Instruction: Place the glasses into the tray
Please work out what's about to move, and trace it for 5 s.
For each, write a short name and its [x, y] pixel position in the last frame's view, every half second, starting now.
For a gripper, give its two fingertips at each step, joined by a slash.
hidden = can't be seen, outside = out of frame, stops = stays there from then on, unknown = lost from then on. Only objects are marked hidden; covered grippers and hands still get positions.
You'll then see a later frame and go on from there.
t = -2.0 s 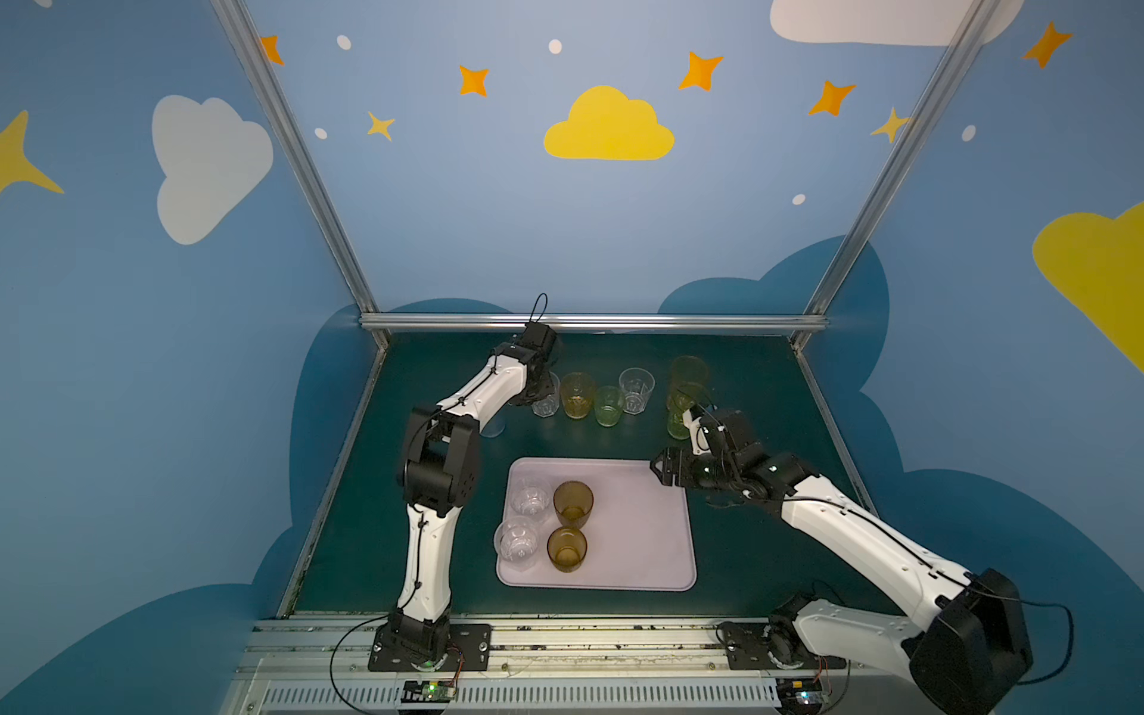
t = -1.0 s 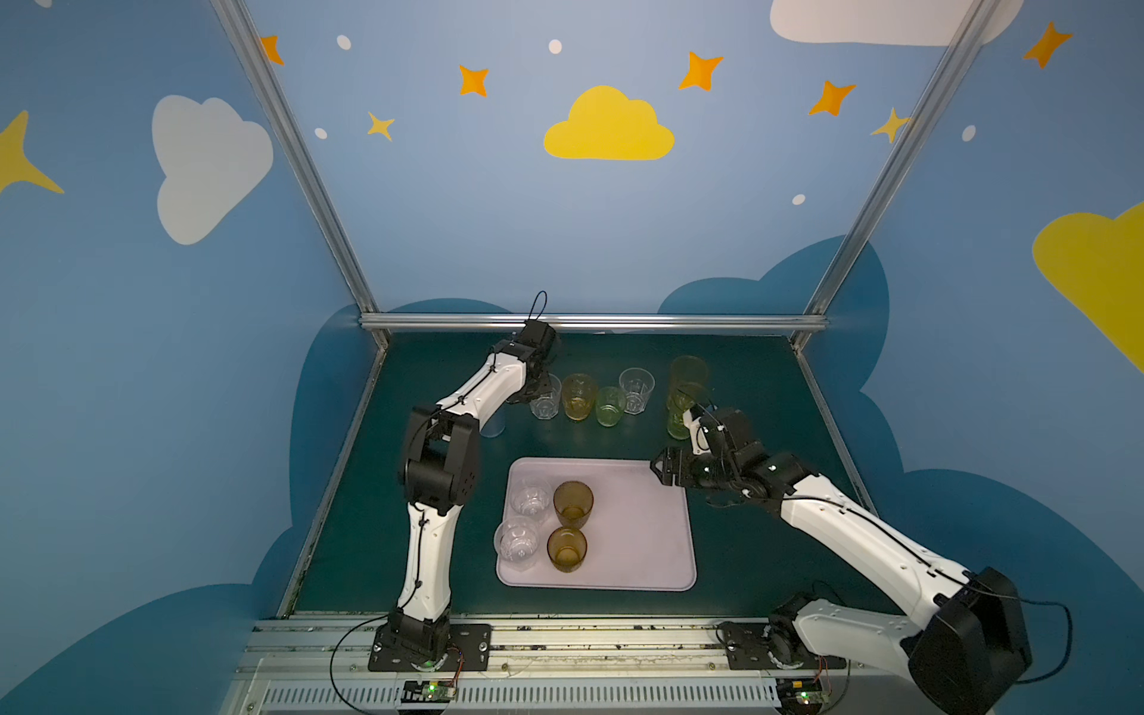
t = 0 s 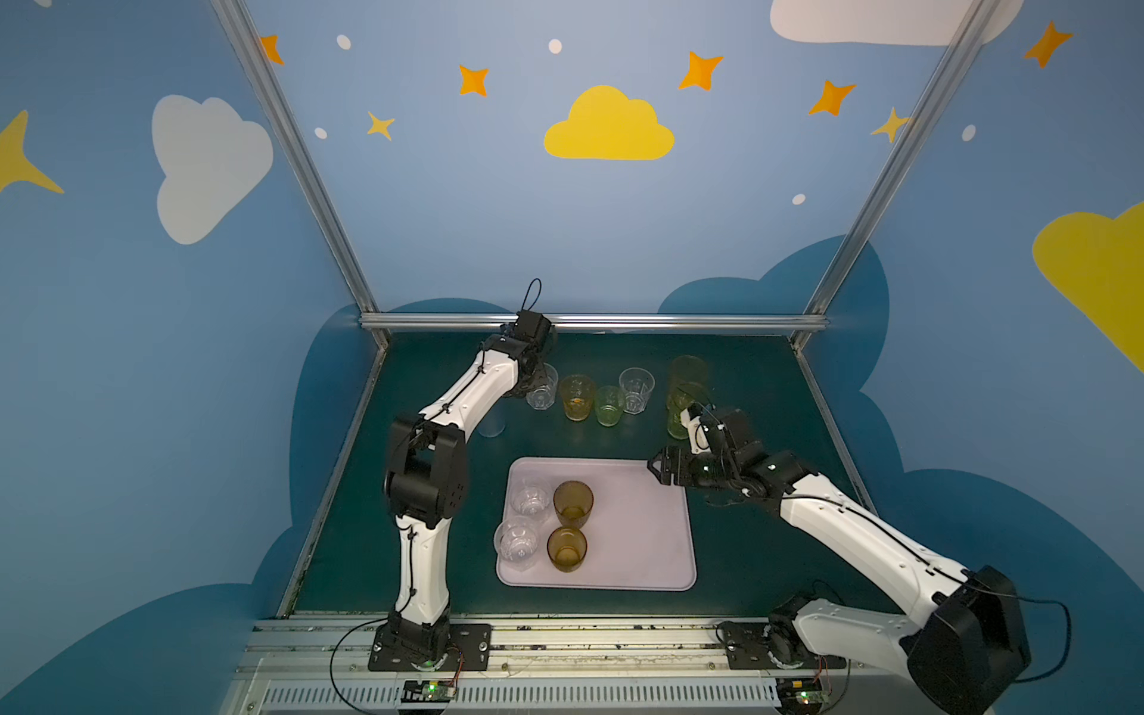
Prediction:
clear faceted glass: [542, 386] [546, 390] [551, 394] [556, 399] [578, 445] [606, 484] [613, 513] [617, 523] [613, 529] [608, 534] [613, 540]
left gripper: [529, 386]/[534, 381] [534, 393]/[537, 387] [539, 400]/[540, 394] [543, 408]/[543, 400] [563, 456]/[564, 449] [590, 496]/[592, 489] [597, 524]/[601, 517] [603, 536]/[607, 529] [598, 542]/[602, 535] [594, 549]/[597, 542] [599, 554]/[602, 547]

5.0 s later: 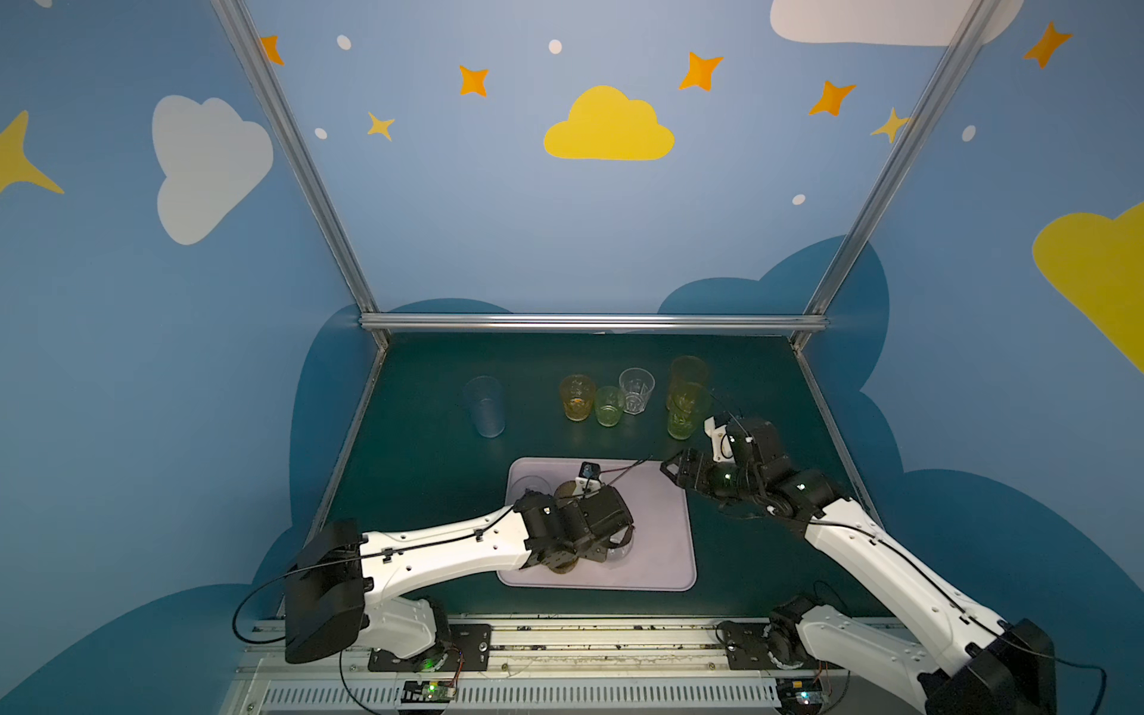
left gripper: [599, 554]/[602, 547] [601, 563]/[615, 554] [594, 533]/[603, 516] [588, 502]/[591, 478] [577, 468]/[576, 436] [574, 459]/[572, 427] [570, 450]/[568, 418] [567, 442]/[565, 409] stops
right gripper: [677, 486]/[660, 465] [677, 486]/[660, 465] [673, 476]/[655, 455] [669, 466]/[650, 446] [661, 452]/[642, 434] [648, 439]/[634, 419] [635, 425]/[626, 403] [622, 411]/[618, 388] stops

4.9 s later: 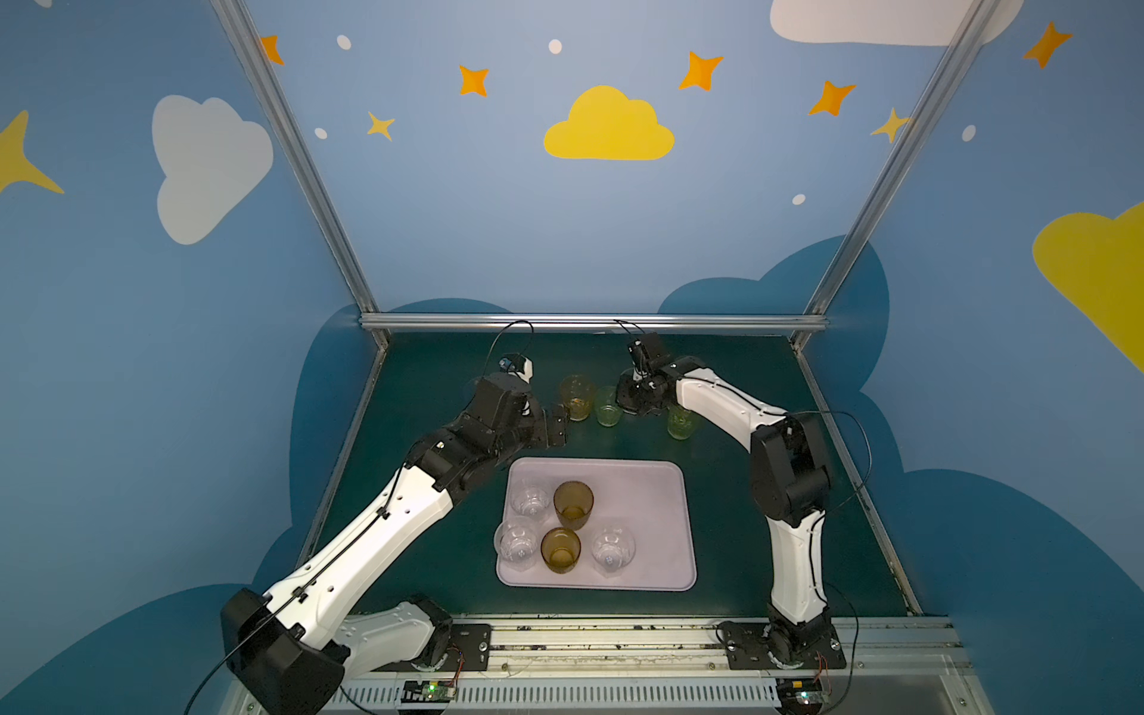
small green glass: [608, 406] [608, 406] [608, 407] [606, 408] [614, 413] [622, 419] [628, 426] [626, 442] [643, 468] [651, 479] [649, 482]
left gripper: [567, 442]/[565, 409] [568, 442]/[567, 409] [568, 442]/[567, 409] [567, 445]/[565, 413] [561, 448]/[561, 415] [556, 451]/[556, 418] [548, 456]/[550, 421] [534, 471]/[536, 433] [530, 489]/[538, 452] [527, 497]/[536, 460] [525, 500]/[534, 465]
right gripper: [618, 408]/[617, 391] [617, 408]/[615, 396] [617, 408]/[615, 400] [617, 408]/[615, 400] [626, 413]/[623, 406] [636, 419]/[632, 413] [645, 426]/[640, 420] [646, 442]/[640, 437] [661, 473]/[656, 468] [667, 486]/[661, 481] [665, 489]/[659, 484]

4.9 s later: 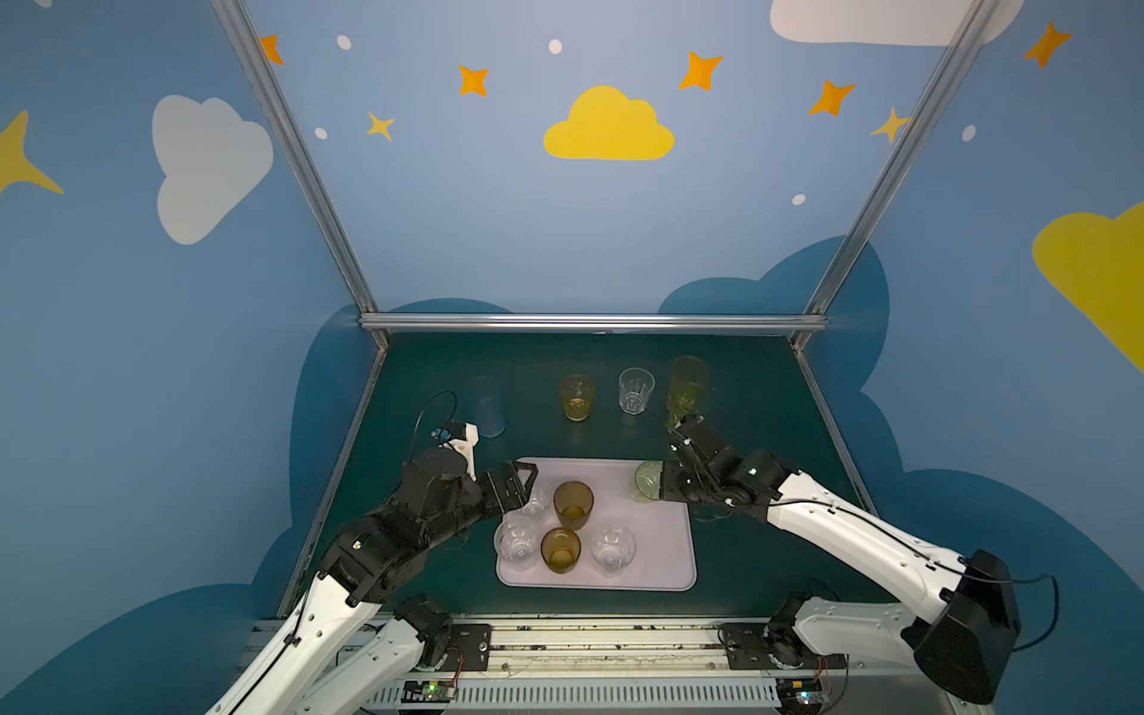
small green glass: [651, 481] [640, 490] [625, 494] [618, 499] stops
left gripper: [526, 500]/[534, 465] [518, 500]/[528, 465] [519, 499]/[529, 463] [521, 498]/[530, 462] [529, 485]/[535, 451] [543, 461]/[542, 431] [553, 436]/[551, 408] [564, 410]/[561, 383] [579, 388]/[575, 359] [576, 398]/[577, 373] [570, 398]/[575, 380]
right gripper: [667, 488]/[661, 483] [652, 498]/[646, 492] [637, 503]/[632, 496] [631, 506]/[626, 495] [635, 500]/[631, 480] [647, 484]/[643, 454] [652, 479]/[648, 449] [657, 475]/[653, 445] stops

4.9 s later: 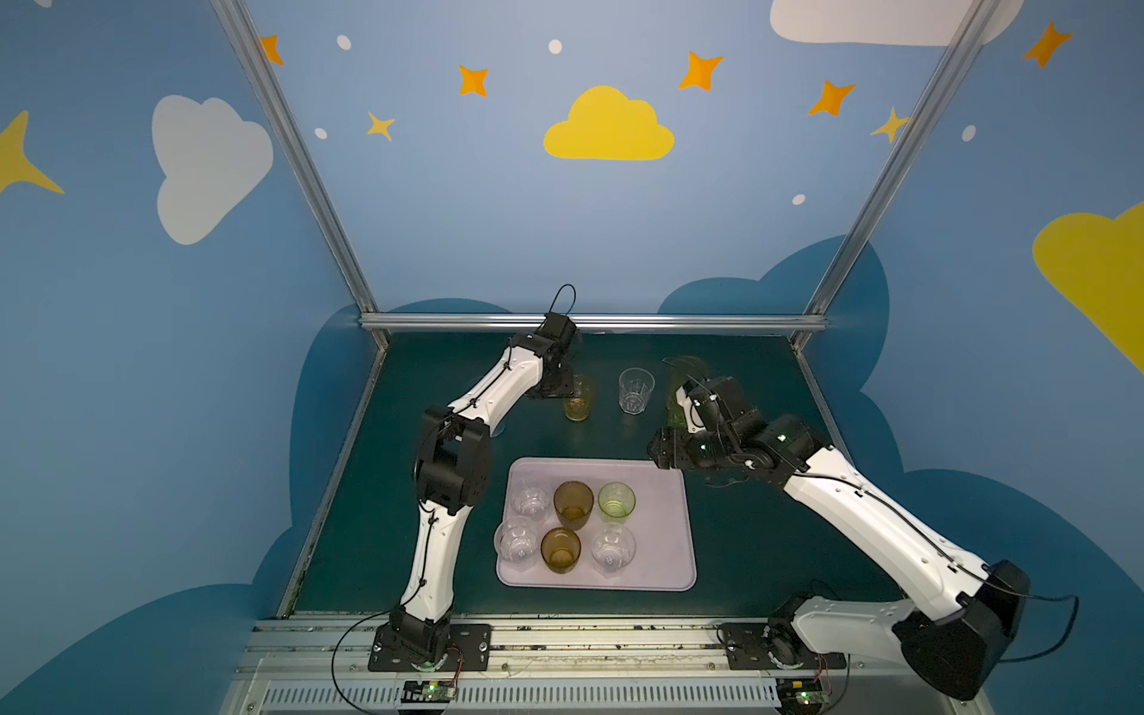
short yellow glass: [577, 397] [577, 397] [577, 396] [576, 395] [567, 395] [565, 413] [595, 439] [625, 465] [652, 496] [659, 515] [665, 531]
left gripper: [570, 399]/[576, 379] [568, 394]/[573, 382] [566, 391]/[571, 384] [565, 391]/[570, 384] [556, 393]/[561, 386] [552, 413]/[558, 406] [581, 443]/[586, 435] [609, 473]/[615, 464] [634, 507]/[639, 498] [643, 524]/[648, 516] [651, 538]/[656, 531]
right gripper: [658, 467]/[651, 442] [666, 469]/[657, 445] [674, 472]/[664, 448] [685, 475]/[670, 452] [693, 490]/[677, 467] [699, 497]/[681, 472] [707, 507]/[688, 482] [715, 516]/[696, 493] [727, 525]/[705, 500] stops

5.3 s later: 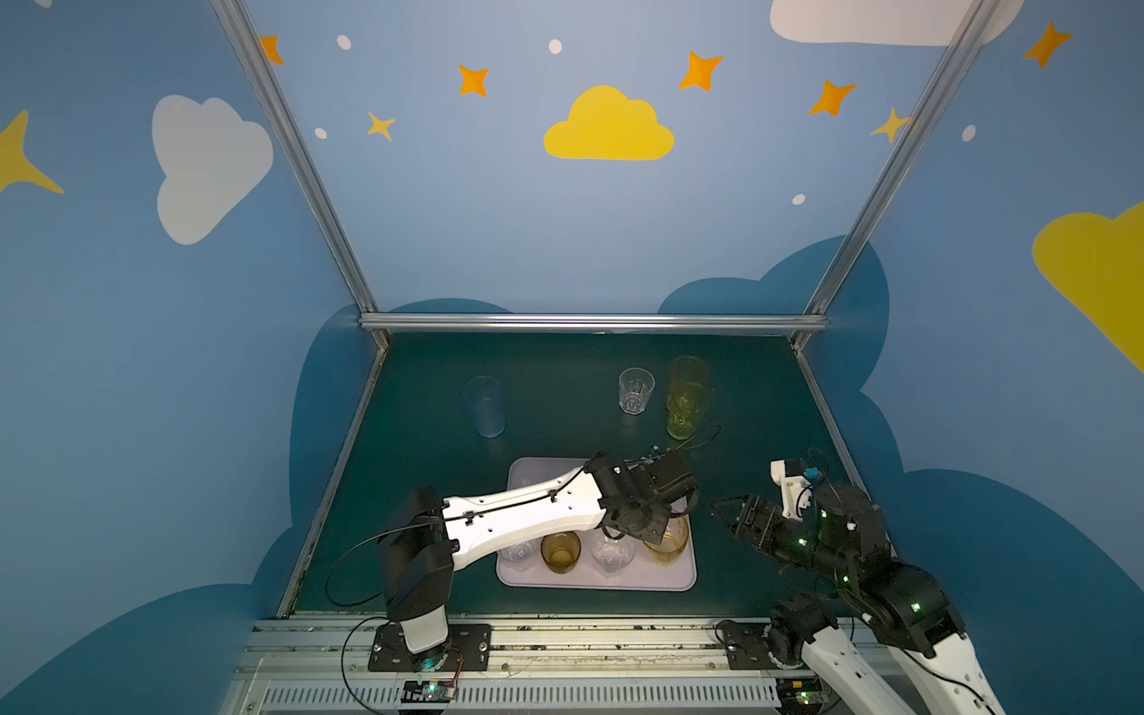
left gripper: [652, 542]/[658, 534] [652, 549]/[658, 542] [652, 552]/[658, 545] [652, 549]/[672, 547] [648, 534]/[672, 537] [608, 498]/[621, 486] [566, 482]/[564, 450] [542, 486]/[541, 451] [533, 491]/[534, 456] stops
right gripper: [733, 533]/[710, 508] [735, 533]/[713, 506] [737, 533]/[715, 504] [737, 533]/[715, 504] [735, 531]/[715, 504] [724, 511]/[704, 489] [691, 468]/[672, 448] [651, 426]/[635, 407] [624, 404]/[614, 384] [607, 388]/[602, 367] [614, 391]/[609, 370]

